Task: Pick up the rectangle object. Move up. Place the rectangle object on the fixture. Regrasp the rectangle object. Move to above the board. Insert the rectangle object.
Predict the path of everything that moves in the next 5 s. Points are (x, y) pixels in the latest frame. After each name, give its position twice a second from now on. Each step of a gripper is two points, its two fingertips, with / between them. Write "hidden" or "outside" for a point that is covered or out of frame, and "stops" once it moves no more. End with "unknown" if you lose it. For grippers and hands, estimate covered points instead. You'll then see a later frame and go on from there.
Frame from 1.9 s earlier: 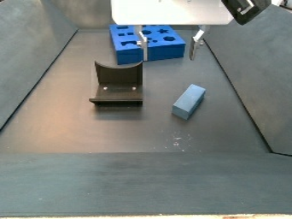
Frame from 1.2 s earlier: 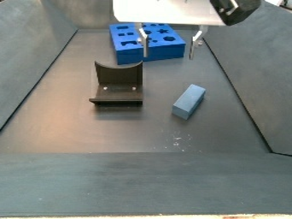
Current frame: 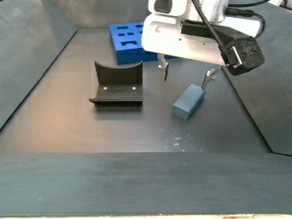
light blue rectangular block: (189, 102) (189, 102) (189, 102) (188, 101) (187, 100) (188, 97) (188, 86) (192, 70) (194, 51) (187, 32) (181, 12)
white two-finger robot gripper: (165, 81)/(203, 91) (166, 87)/(203, 96) (170, 99)/(206, 107) (175, 100)/(199, 106) (177, 100)/(196, 105) (178, 96)/(197, 101) (179, 85)/(199, 90) (181, 68)/(203, 73) (180, 51)/(206, 54) (173, 32)/(200, 32) (165, 12)/(194, 10)

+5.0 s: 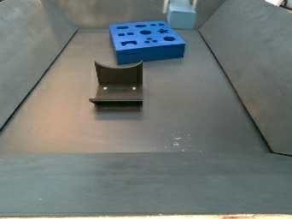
light blue rectangular block: (181, 12) (164, 8) (147, 10) (132, 28) (120, 29) (116, 32) (117, 40) (117, 55) (118, 69) (118, 78) (118, 78)
white two-finger robot gripper: (165, 12)/(194, 10) (148, 8)/(177, 7) (132, 10)/(160, 10) (119, 30)/(145, 30) (107, 29)/(134, 30) (104, 30)/(129, 31) (105, 41)/(130, 42) (104, 54)/(131, 54) (103, 67)/(132, 66) (100, 66)/(134, 64) (96, 44)/(137, 41)

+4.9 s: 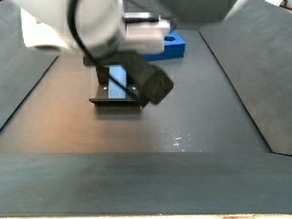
white two-finger robot gripper: (96, 48)/(136, 45) (95, 30)/(137, 27) (94, 13)/(137, 9) (95, 10)/(136, 5) (95, 12)/(137, 5) (94, 13)/(138, 5) (93, 12)/(138, 4) (92, 12)/(138, 4) (91, 10)/(138, 4) (91, 9)/(138, 5) (90, 7)/(138, 5)

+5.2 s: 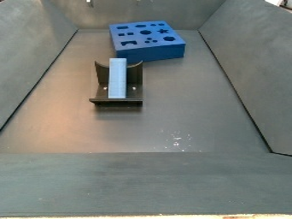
light blue rectangular block: (118, 78) (118, 78) (118, 78) (118, 77) (120, 73) (121, 61) (123, 36) (125, 14) (128, 1) (148, 3) (157, 3)
white two-finger robot gripper: (90, 6)/(138, 5) (91, 12)/(139, 9) (97, 43)/(140, 40) (100, 62)/(138, 59) (107, 66)/(134, 64) (111, 59)/(132, 57) (111, 33)/(134, 32) (112, 15)/(136, 15) outside outside outside

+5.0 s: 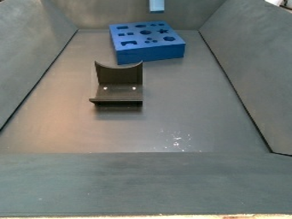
light blue rectangular block: (157, 3) (157, 3) (158, 3) (157, 3) (151, 5) (146, 6) (142, 4) (136, 2) (128, 2) (123, 4) (120, 7)
white two-finger robot gripper: outside outside outside outside outside (136, 1)/(151, 0) outside outside outside outside (111, 4)/(126, 3)

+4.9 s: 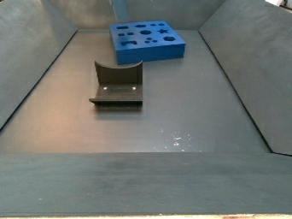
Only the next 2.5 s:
light blue rectangular block: (120, 7) (119, 6) (118, 9) (120, 13) (121, 15) (121, 21)
white two-finger robot gripper: (111, 5)/(126, 3) (111, 4)/(125, 2) (109, 6)/(124, 4) (113, 12)/(126, 9) (114, 14)/(127, 11) (115, 21)/(128, 19)

